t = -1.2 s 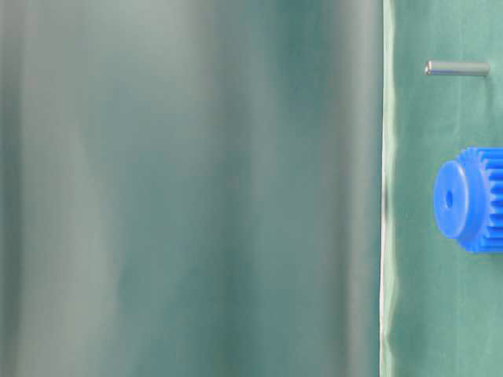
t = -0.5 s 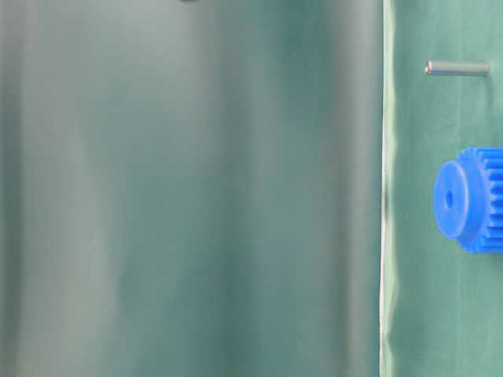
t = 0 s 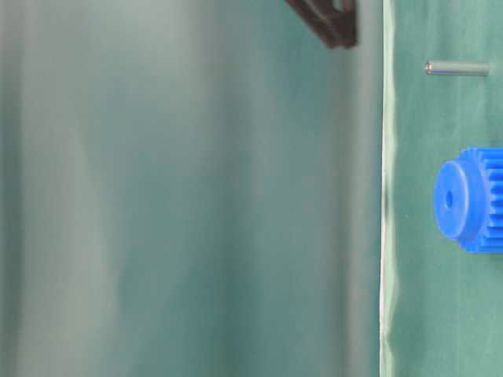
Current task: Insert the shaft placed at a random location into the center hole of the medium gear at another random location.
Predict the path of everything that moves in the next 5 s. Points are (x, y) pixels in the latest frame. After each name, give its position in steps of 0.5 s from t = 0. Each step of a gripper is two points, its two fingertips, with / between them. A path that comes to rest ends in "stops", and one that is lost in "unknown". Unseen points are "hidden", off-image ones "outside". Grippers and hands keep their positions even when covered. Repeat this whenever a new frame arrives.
metal shaft: (457, 68) (457, 68) (455, 67) (437, 66) (398, 65) (382, 97) (389, 175) (402, 197) (421, 200) (454, 198) hidden
black robot gripper: (351, 46)/(332, 46) (433, 74)/(407, 71) (435, 77)/(420, 75) (419, 77)/(410, 76) (379, 77)/(371, 75) (364, 109)/(356, 108) (368, 188)/(361, 185) (381, 210)/(373, 208) (399, 213)/(391, 211) (436, 209)/(428, 207) (446, 210)/(438, 208)

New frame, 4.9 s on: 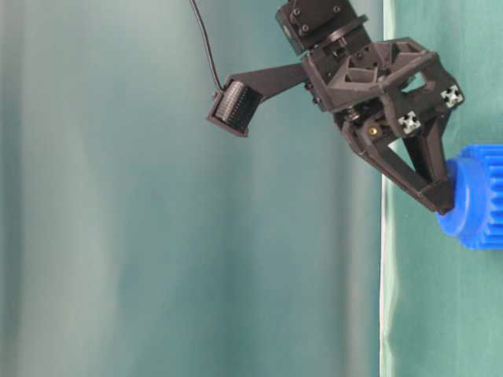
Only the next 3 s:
black robot gripper: (446, 210)/(438, 208) (443, 218)/(425, 210) (414, 227)/(386, 214) (364, 210)/(341, 200) (344, 156)/(324, 152) (322, 96)/(305, 102) (303, 48)/(289, 60)

